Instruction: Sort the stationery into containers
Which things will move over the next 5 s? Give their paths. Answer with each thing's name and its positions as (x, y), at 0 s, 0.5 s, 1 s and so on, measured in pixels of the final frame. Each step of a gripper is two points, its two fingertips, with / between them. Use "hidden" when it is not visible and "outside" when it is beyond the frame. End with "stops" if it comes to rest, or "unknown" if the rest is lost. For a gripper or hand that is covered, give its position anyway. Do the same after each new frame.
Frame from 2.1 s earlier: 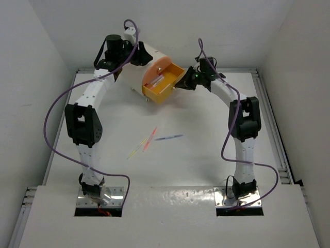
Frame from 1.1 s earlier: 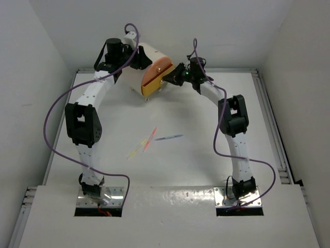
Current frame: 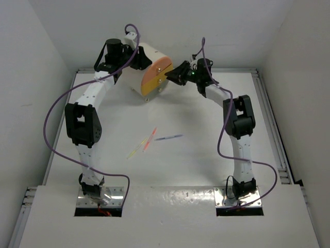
orange drawer: (154, 68) (154, 68) (154, 68) (154, 68) (155, 69) (157, 70) (160, 73) (161, 74) stops
robot's left gripper: (145, 60)/(151, 62) (145, 60)/(151, 62) (145, 60)/(151, 62) (145, 60)/(151, 62) (145, 60)/(151, 62) (145, 60)/(151, 62) (144, 60)/(150, 62) (144, 60)/(150, 62) (144, 60)/(151, 62) (134, 52)/(144, 56) (117, 96)/(125, 101)
robot's right gripper: (166, 75)/(167, 77) (162, 64)/(164, 69) (160, 69)/(163, 73) (157, 69)/(159, 72) (158, 69)/(159, 71) (161, 72)/(162, 73) (169, 75)/(169, 77) (171, 79)/(172, 81) (171, 79)/(174, 85) (182, 79)/(186, 82) (173, 126)/(176, 122)

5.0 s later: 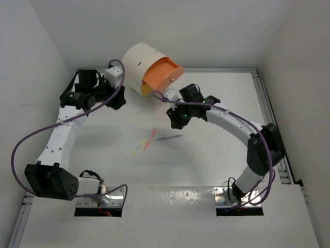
blue pen: (169, 137) (169, 137) (170, 137) hidden hidden hidden hidden hidden (163, 79) (163, 80) hidden
yellow pen: (137, 148) (137, 148) (137, 148) (137, 148) (137, 148) (137, 148) (137, 148) (137, 148) (137, 148) (138, 148) (143, 133)
robot's left gripper: (117, 96)/(125, 102) (114, 120)/(122, 125) (114, 121)/(122, 126) (117, 121)/(125, 125) (121, 124)/(128, 128) (121, 123)/(128, 128) (121, 124)/(128, 128) (122, 124)/(128, 128) (131, 141)/(136, 146) (135, 146)/(139, 151) (137, 144)/(139, 146)
robot's right gripper: (173, 126)/(176, 122) (175, 137)/(176, 132) (175, 138)/(175, 137) (175, 123)/(175, 123) (175, 83)/(175, 83) (170, 65)/(170, 65) (167, 68)/(167, 66) (167, 67)/(167, 61) (185, 69)/(188, 64) (195, 88)/(199, 84) (196, 91)/(200, 87)

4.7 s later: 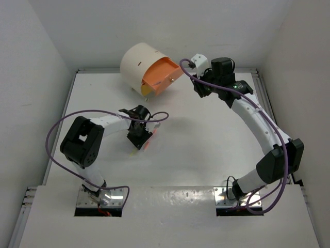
yellow pen: (138, 147) (146, 124) (151, 78) (155, 69) (157, 65) hidden hidden hidden hidden hidden hidden
robot's left gripper: (136, 144)/(140, 148) (139, 143)/(140, 143) (151, 81)/(151, 82) (161, 62)/(162, 63) (160, 61)/(160, 62) (160, 69)/(161, 69) (155, 67)/(162, 73) (144, 69)/(152, 75) (147, 126)/(153, 133) (148, 136)/(153, 141) (150, 138)/(153, 140)
robot's right gripper: (195, 88)/(200, 84) (197, 95)/(201, 91) (201, 98)/(206, 95) (201, 98)/(206, 95) (201, 99)/(206, 96) (201, 99)/(206, 95) (201, 99)/(206, 95) (201, 99)/(206, 96) (205, 98)/(211, 96) stops

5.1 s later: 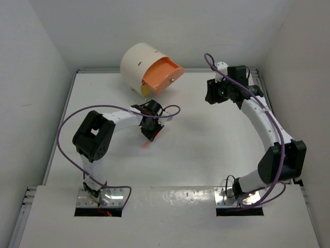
pink pen: (152, 140) (171, 97) (162, 63) (159, 59) (160, 60) (160, 69) hidden hidden hidden hidden hidden
robot's left gripper: (151, 138)/(153, 140) (170, 102)/(171, 103) (163, 62)/(164, 63) (161, 55)/(161, 56) (162, 55)/(163, 56) (160, 65)/(162, 67) (154, 56)/(161, 63) (125, 42)/(129, 43) (131, 53)/(135, 54) (133, 57)/(137, 57) (135, 59)/(139, 60)
robot's right gripper: (206, 98)/(212, 96) (209, 95)/(214, 95) (205, 91)/(210, 92) (204, 91)/(209, 92) (204, 92)/(209, 93) (202, 89)/(207, 90) (196, 84)/(199, 85) (184, 79)/(185, 79) (178, 79)/(179, 80) (174, 77)/(175, 77) (169, 75)/(170, 76)

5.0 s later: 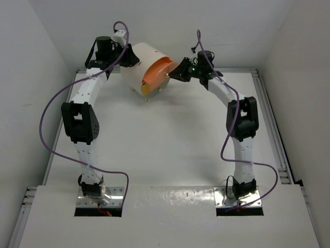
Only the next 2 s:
orange drawer: (159, 72) (156, 70) (154, 69) stops
robot's left gripper: (135, 59)/(139, 60) (135, 59)/(139, 60) (135, 59)/(139, 60) (135, 59)/(140, 61) (119, 53)/(134, 59)
robot's right gripper: (169, 75)/(170, 76) (164, 70)/(166, 71) (161, 68)/(163, 70) (160, 69)/(162, 71) (184, 57)/(191, 61)

